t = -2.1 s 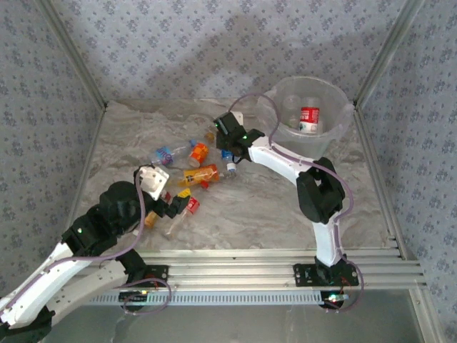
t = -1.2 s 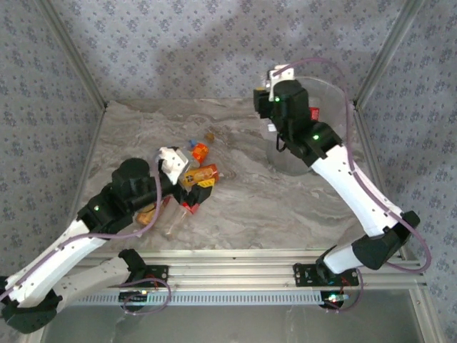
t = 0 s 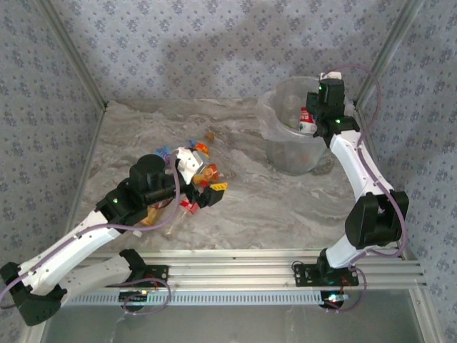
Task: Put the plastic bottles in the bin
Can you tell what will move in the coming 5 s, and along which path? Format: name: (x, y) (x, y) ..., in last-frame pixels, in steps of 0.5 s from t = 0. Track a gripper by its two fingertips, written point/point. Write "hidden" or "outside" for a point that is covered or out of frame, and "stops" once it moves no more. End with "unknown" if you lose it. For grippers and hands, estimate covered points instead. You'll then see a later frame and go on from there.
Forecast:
clear bottle with blue label and white cap: (316, 114) (318, 122) stops
clear cola bottle with red label and cap: (185, 211) (185, 211) (185, 211) (185, 211) (185, 211) (185, 211) (185, 211) (185, 211) (189, 209) (207, 202) (234, 177)
robot's left gripper: (209, 159)/(226, 184) (208, 159)/(226, 184) (204, 159)/(222, 185) (198, 162)/(215, 190) (179, 180)/(197, 206) (182, 186)/(200, 211) (183, 186)/(200, 211) (183, 186)/(200, 211) (183, 186)/(200, 211) (189, 180)/(206, 205) (210, 156)/(227, 181)
robot's right gripper: (316, 96)/(333, 98) (320, 92)/(344, 94) (305, 102)/(329, 103) (256, 152)/(275, 146) (221, 183)/(242, 182) (203, 194)/(225, 201) (190, 198)/(209, 209) (182, 195)/(199, 206) (187, 194)/(198, 202) (208, 190)/(222, 194) (223, 167)/(239, 164)

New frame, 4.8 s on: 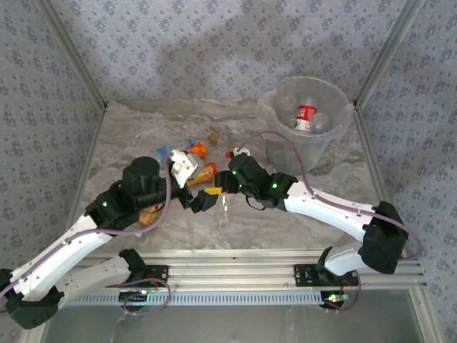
clear cola bottle with red label and cap: (226, 191) (251, 148) (281, 106) (303, 79) (306, 94) (291, 106) (288, 109) stops
robot's left gripper: (203, 164)/(220, 189) (220, 150)/(237, 175) (221, 157)/(237, 182) (220, 156)/(236, 182) (220, 156)/(236, 182) (220, 156)/(235, 182) (220, 156)/(235, 182) (214, 157)/(230, 184) (200, 159)/(216, 188) (183, 164)/(202, 192) (185, 165)/(203, 192)
robot's right gripper: (219, 178)/(235, 176) (246, 134)/(263, 132) (281, 86)/(299, 87) (302, 65)/(320, 68) (299, 83)/(316, 84) (281, 101)/(299, 97) (274, 108)/(295, 105) (278, 108)/(299, 106) (245, 142)/(265, 139) (206, 165)/(229, 170) (197, 172)/(217, 184)

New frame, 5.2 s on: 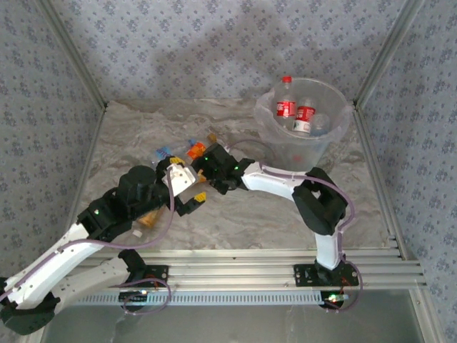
bottle with long yellow-orange label: (206, 173) (206, 173) (206, 173) (207, 171) (209, 166) (212, 153) (221, 143) hidden hidden hidden (314, 125)
robot's left gripper: (185, 165)/(203, 192) (185, 165)/(204, 191) (186, 165)/(204, 192) (186, 165)/(205, 192) (187, 166)/(205, 193) (186, 167)/(205, 194) (184, 164)/(205, 187) (178, 159)/(202, 179) (181, 160)/(205, 181) stops
robot's right gripper: (195, 169)/(214, 184) (199, 164)/(215, 181) (204, 163)/(216, 179) (206, 163)/(215, 175) (211, 156)/(222, 166) (206, 143)/(223, 143) (213, 116)/(232, 109) (250, 76)/(273, 68) (307, 69)/(331, 64) (298, 102)/(320, 99) (291, 111)/(319, 107)

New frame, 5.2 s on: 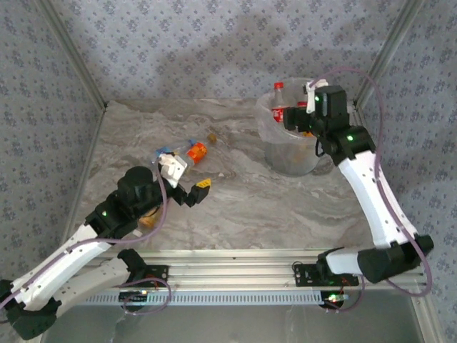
small orange soda bottle with orange cap: (199, 150) (199, 150) (199, 150) (200, 150) (202, 150) (207, 149) (230, 148) (243, 148) (248, 150) (253, 152) (289, 125)
robot's left gripper: (186, 158)/(209, 179) (182, 148)/(207, 163) (188, 146)/(211, 155) (189, 151)/(206, 158) (189, 154)/(203, 160) (194, 157)/(205, 160) (212, 151)/(222, 153) (239, 162)/(246, 168) (243, 163)/(249, 169) (242, 163)/(251, 171) (231, 152)/(244, 170)
robot's right gripper: (290, 112)/(319, 109) (274, 143)/(298, 140) (269, 169)/(289, 166) (271, 173)/(290, 168) (271, 173)/(290, 169) (272, 172)/(291, 170) (270, 156)/(288, 161) (253, 142)/(268, 149) (244, 144)/(258, 149) (245, 144)/(255, 148) (283, 115)/(296, 118)

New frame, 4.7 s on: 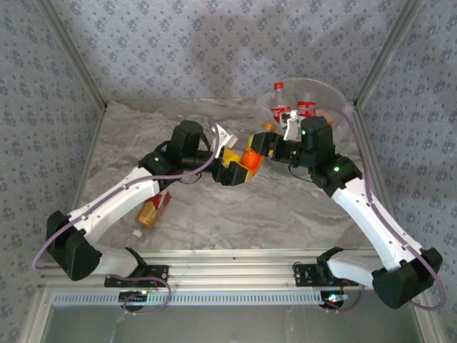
small orange soda bottle with orange cap: (255, 152) (303, 114) (302, 108) (300, 115) (301, 118) (302, 121) stops
clear bottle with colourful label and blue cap: (174, 154) (174, 154) (174, 154) (174, 154) hidden hidden (174, 154) (172, 154) (174, 152) (181, 148) (193, 141)
robot's left gripper: (240, 160)/(251, 173) (225, 149)/(240, 169) (220, 151)/(236, 171) (219, 150)/(235, 171) (211, 149)/(231, 168) (188, 140)/(211, 152) (160, 147)/(184, 153) (150, 152)/(173, 157) (153, 158)/(175, 163) (163, 165)/(180, 169) (178, 162)/(191, 164)
robot's right gripper: (250, 141)/(260, 144) (298, 102)/(313, 105) (295, 100)/(310, 102) (291, 108)/(310, 108) (293, 108)/(314, 108) (277, 143)/(295, 144) (257, 164)/(273, 161) (255, 166)/(271, 163) (255, 166)/(271, 163) (256, 167)/(272, 164) (261, 163)/(280, 162)

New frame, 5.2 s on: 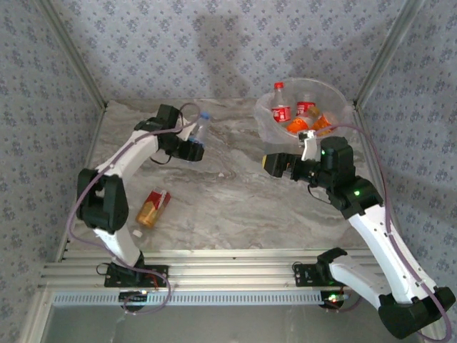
clear bottle with colourful label and blue cap: (197, 139) (232, 142) (246, 149) (251, 149) (282, 126) (302, 106) (303, 99) (316, 95) (320, 94) (318, 92) (314, 99)
robot's left gripper: (189, 154)/(201, 157) (231, 157)/(238, 163) (242, 168)/(245, 175) (242, 168)/(245, 177) (227, 154)/(235, 172) (218, 147)/(231, 167) stops
robot's right gripper: (264, 159)/(283, 161) (251, 151)/(268, 154) (240, 145)/(254, 145) (241, 144)/(252, 145) (277, 120)/(293, 119) (302, 87)/(322, 89) (301, 87)/(314, 94) (312, 83)/(324, 93) (323, 81)/(332, 96) (323, 78)/(332, 97) (345, 81)/(359, 102)

